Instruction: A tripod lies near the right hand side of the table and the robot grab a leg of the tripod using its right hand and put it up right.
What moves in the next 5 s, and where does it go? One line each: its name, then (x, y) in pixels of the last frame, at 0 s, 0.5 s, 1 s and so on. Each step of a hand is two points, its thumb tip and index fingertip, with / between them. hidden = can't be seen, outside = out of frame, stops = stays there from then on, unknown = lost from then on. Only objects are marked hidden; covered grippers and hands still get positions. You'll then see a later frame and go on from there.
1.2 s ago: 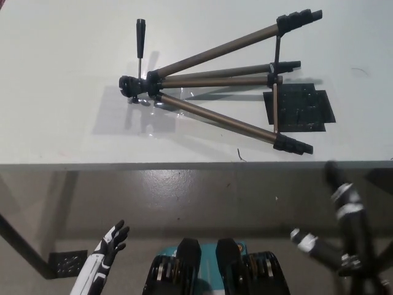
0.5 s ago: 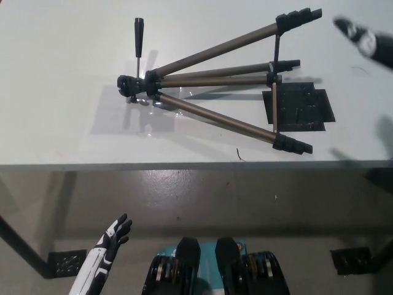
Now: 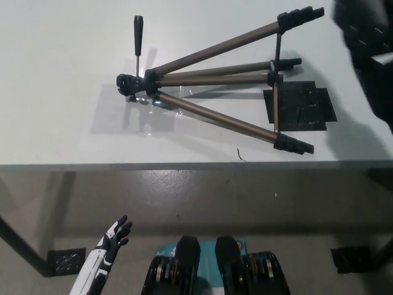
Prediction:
bronze and black tripod: (221, 82) (221, 82) (221, 82) (233, 80) (238, 78) (248, 46) (253, 31) (235, 30) (227, 37) (219, 47) (217, 49)
left robot hand: (127, 240)/(125, 216) (127, 241)/(126, 217) (127, 241)/(126, 217) (127, 239)/(126, 216) (127, 240)/(126, 216) (127, 240)/(127, 217) (131, 243)/(132, 220) (135, 246)/(137, 222) (136, 247)/(138, 223) stops
right robot hand: outside (212, 24)/(231, 8) (225, 67)/(222, 35) (255, 73)/(242, 51) (259, 63)/(247, 53) (273, 35)/(274, 21) (276, 13)/(287, 3) (268, 25)/(289, 12) (262, 45)/(285, 29) (251, 58)/(275, 31) (245, 63)/(275, 25)

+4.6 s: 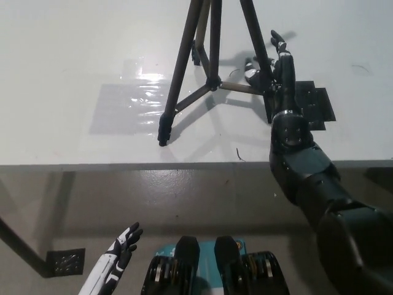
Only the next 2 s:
right robot hand: (248, 60)/(273, 31) (244, 63)/(276, 24) (256, 75)/(292, 23) (281, 128)/(321, 67) (285, 186)/(330, 124)

